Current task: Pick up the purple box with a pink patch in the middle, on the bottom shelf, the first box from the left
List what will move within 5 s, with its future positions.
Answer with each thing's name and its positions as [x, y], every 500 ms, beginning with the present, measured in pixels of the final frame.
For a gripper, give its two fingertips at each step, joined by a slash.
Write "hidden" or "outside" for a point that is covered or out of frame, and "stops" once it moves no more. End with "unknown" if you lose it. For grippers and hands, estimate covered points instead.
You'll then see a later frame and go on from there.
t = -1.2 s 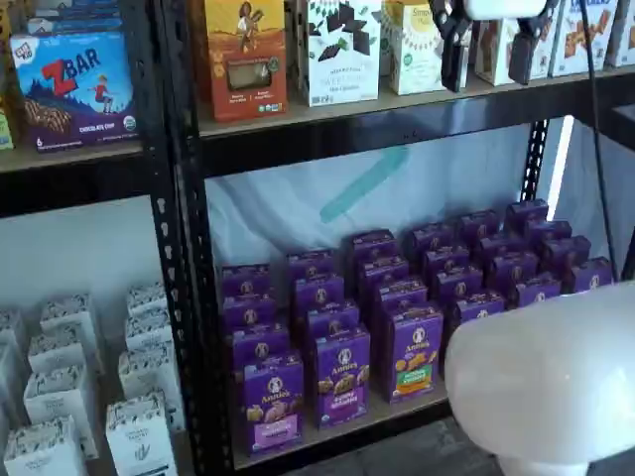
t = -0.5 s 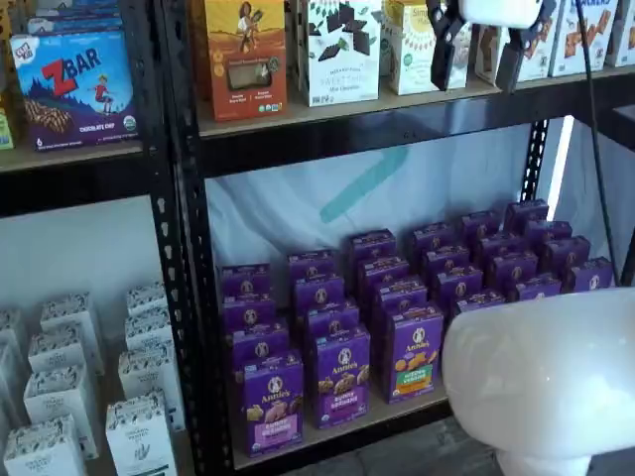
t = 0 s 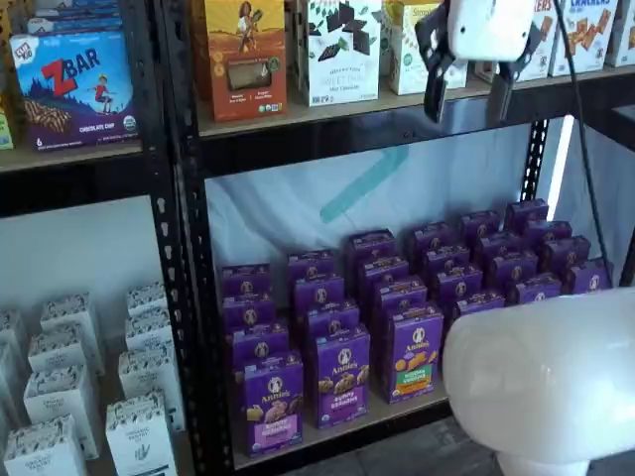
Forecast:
white gripper with black fingers: [433, 119]/[497, 120] [416, 156]/[476, 154] [399, 190]/[456, 188] [386, 222]/[440, 219] [374, 252]/[426, 250] [361, 283]/[412, 281] [346, 308]/[394, 305] [333, 328]/[380, 324] [321, 347]/[367, 343] [310, 367]/[355, 359] [304, 373]/[348, 365]

